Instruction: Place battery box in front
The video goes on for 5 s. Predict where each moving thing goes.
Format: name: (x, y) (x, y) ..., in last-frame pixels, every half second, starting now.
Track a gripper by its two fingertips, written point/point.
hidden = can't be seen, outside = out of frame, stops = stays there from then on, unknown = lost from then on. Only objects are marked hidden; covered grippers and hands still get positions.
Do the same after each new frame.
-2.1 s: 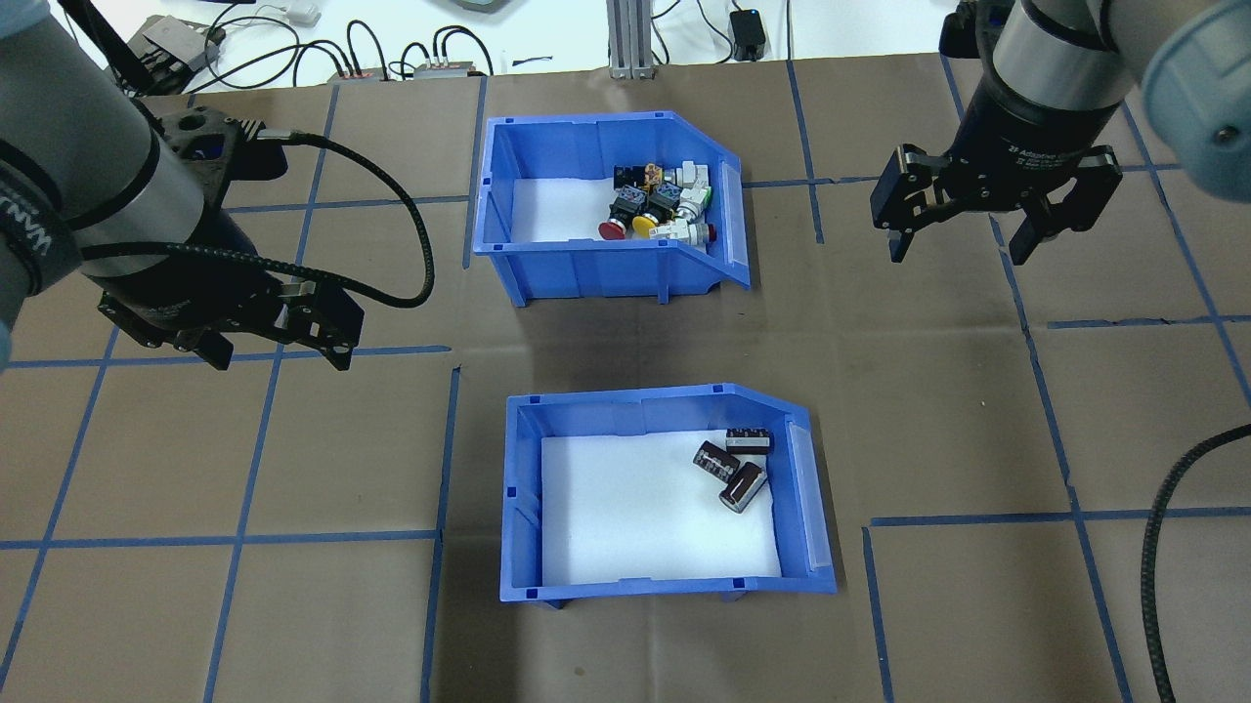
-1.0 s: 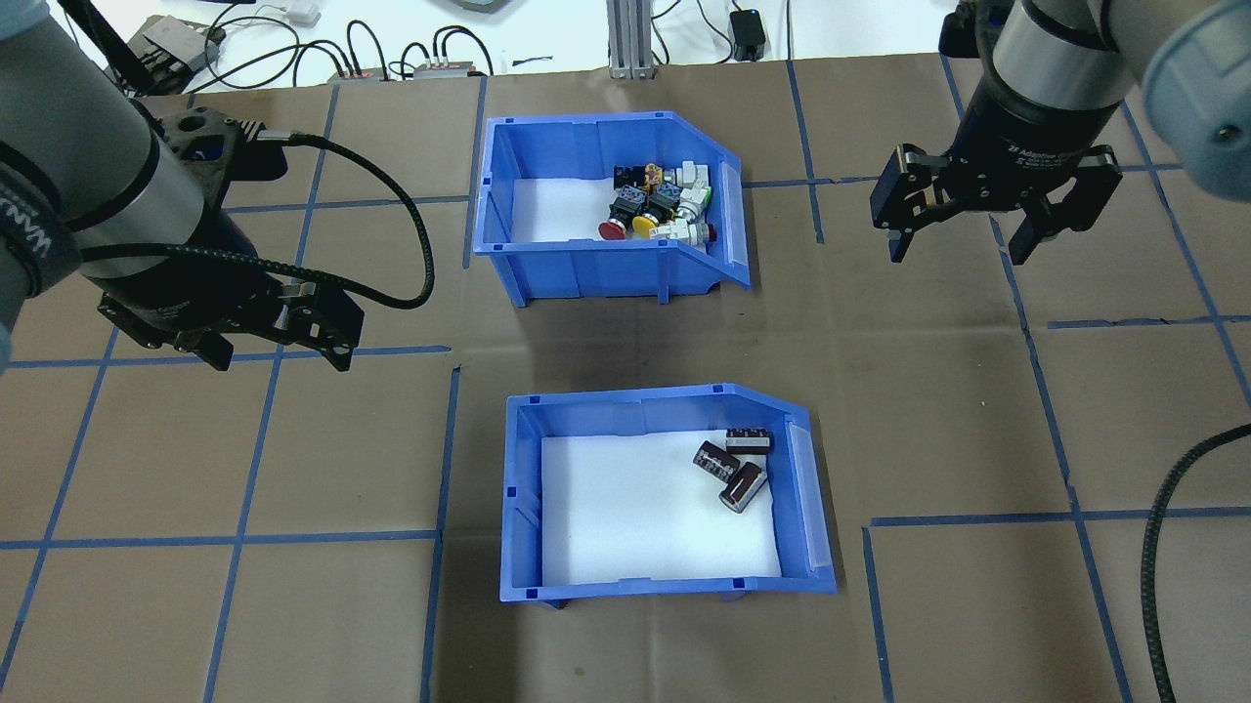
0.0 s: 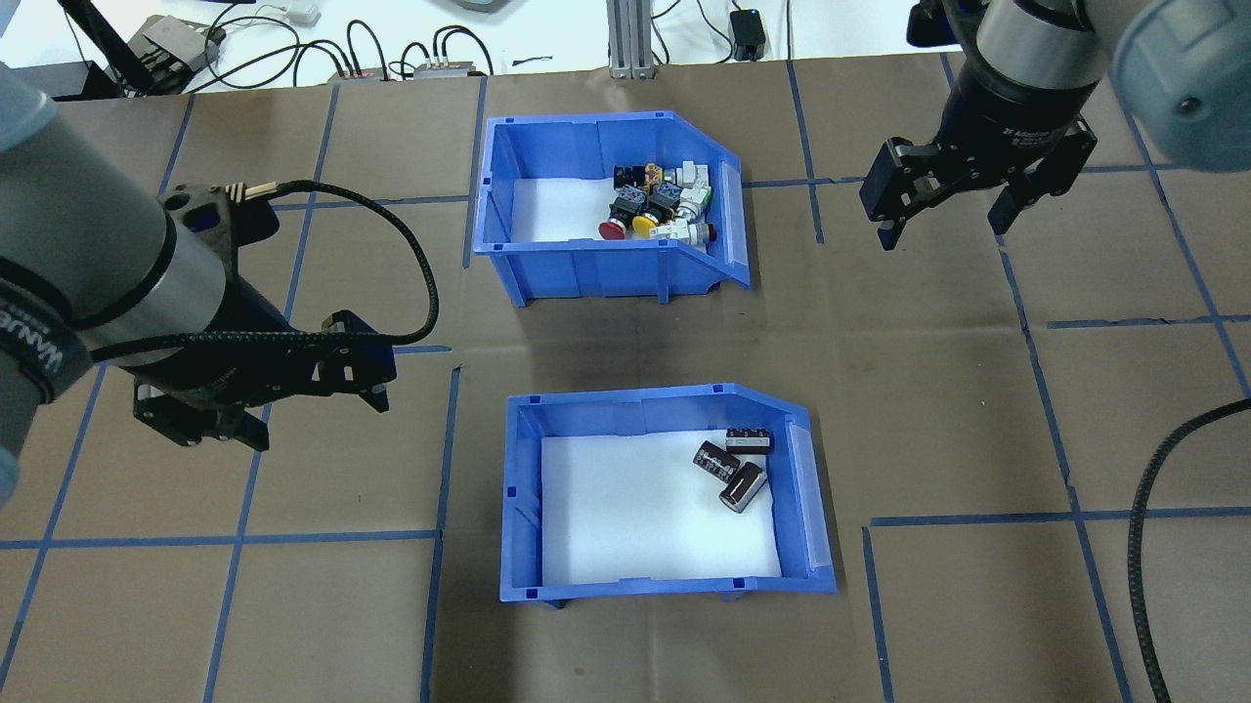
blue bin with black batteries: (665, 492) (665, 492) (665, 492) (665, 492) (665, 492) (665, 492) (665, 492) (665, 493) (665, 496) (673, 480) (633, 416)
blue bin with colored push buttons: (610, 207) (610, 207) (610, 207) (610, 207) (610, 207) (610, 207) (610, 207) (619, 198) (645, 172) (756, 125) (904, 125)
robot's left gripper: (265, 435)/(375, 402) (351, 545)/(429, 456) (465, 593)/(503, 487) (544, 589)/(561, 491) (591, 610)/(599, 515) (613, 638)/(615, 543) (624, 634)/(623, 553) (636, 623)/(635, 575) (637, 601)/(637, 601) (642, 577)/(642, 577) (594, 514)/(594, 514)
robot's right gripper: (888, 242)/(991, 230) (844, 195)/(923, 156) (718, 183)/(763, 125) (632, 212)/(649, 145) (590, 239)/(597, 173) (572, 274)/(577, 213) (565, 278)/(566, 255) (577, 259)/(577, 258) (613, 217)/(613, 217) (732, 159)/(732, 159) (882, 174)/(882, 174)

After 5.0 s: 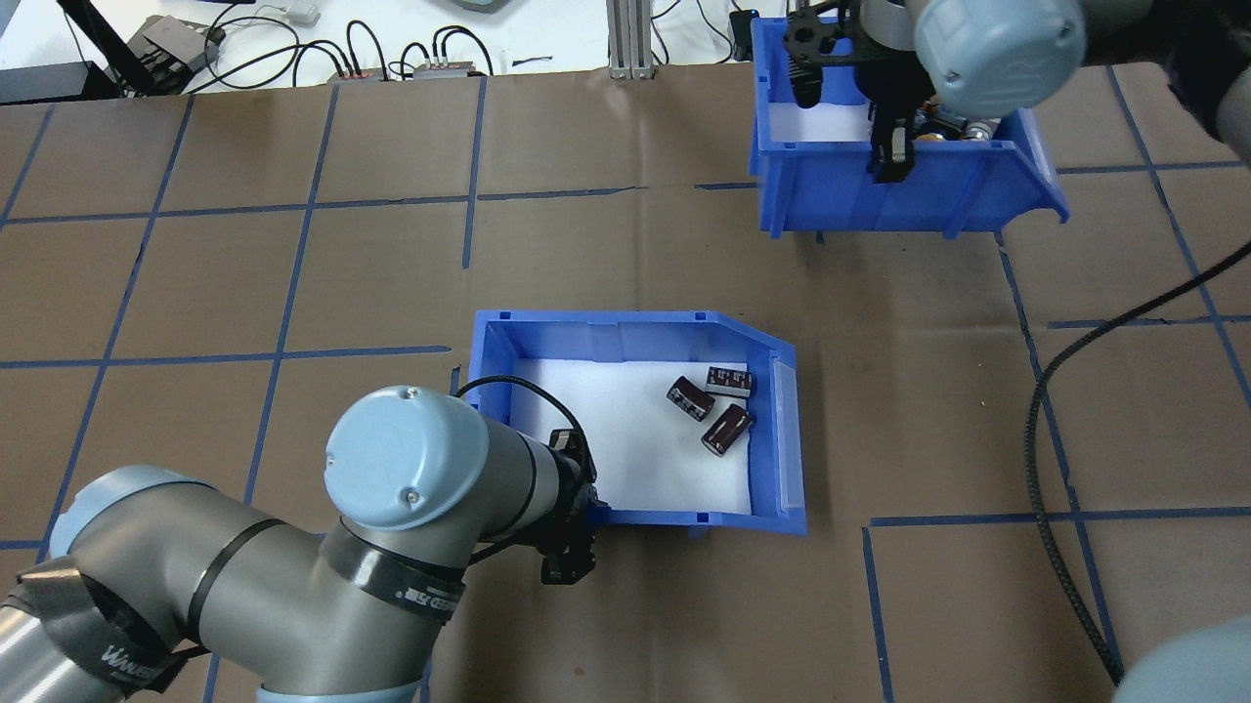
blue bin with black batteries: (637, 420) (556, 347) (559, 276) (606, 193) (656, 193) (663, 190) (662, 211) stops
blue bin with colored push buttons: (901, 123) (958, 174) (972, 210) (988, 255) (1004, 258) (1016, 262) (1015, 276) (1006, 292) (976, 324) (916, 365) (856, 401)
robot's left gripper: (598, 518)/(598, 518) (509, 439)/(509, 439) (524, 312)/(524, 311) (592, 250)/(593, 245) (634, 258)/(634, 251) (639, 264)/(639, 236) (636, 272)/(634, 223) (618, 248)/(616, 196) (514, 245)/(533, 185) (369, 274)/(448, 218) (304, 286)/(401, 279)
robot's right gripper: (877, 171)/(877, 171) (946, 230)/(946, 230) (979, 298)/(979, 298) (990, 321)/(990, 321) (1010, 324)/(1010, 324) (1023, 326)/(1023, 326) (1023, 341)/(1023, 341) (1019, 363)/(1019, 363) (984, 402)/(984, 402) (902, 441)/(902, 441) (841, 484)/(841, 484)

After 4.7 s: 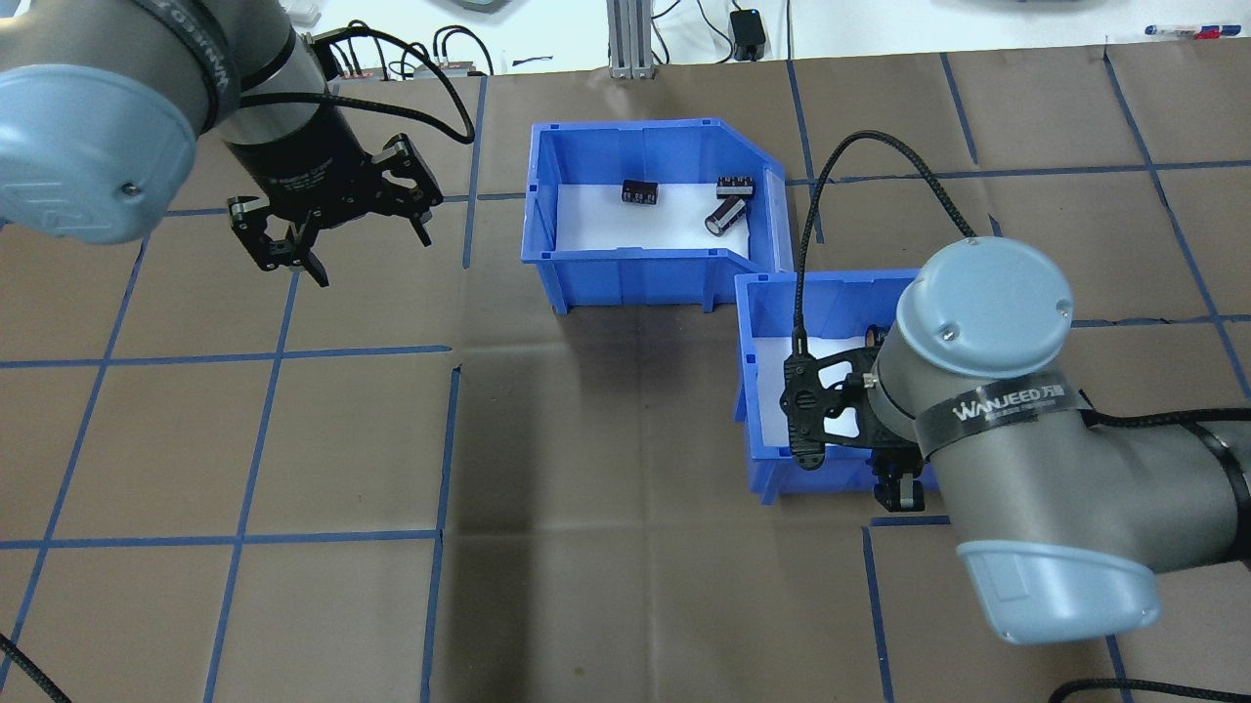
blue bin with colored push buttons: (887, 383) (834, 413) (785, 430) (737, 447) (717, 448) stops
robot's left gripper: (330, 277)/(423, 241) (298, 303)/(393, 305) (272, 329)/(371, 338) (246, 301)/(347, 307) (248, 300)/(349, 304) (251, 295)/(352, 297) stops
robot's right gripper: (876, 461)/(876, 461) (816, 498)/(816, 498) (749, 517)/(749, 517) (714, 540)/(714, 539) (694, 588)/(689, 497) (697, 572)/(693, 478) (745, 491)/(754, 395) (838, 356)/(887, 273) (892, 259)/(985, 213) (888, 208)/(996, 200) (873, 216)/(977, 219)

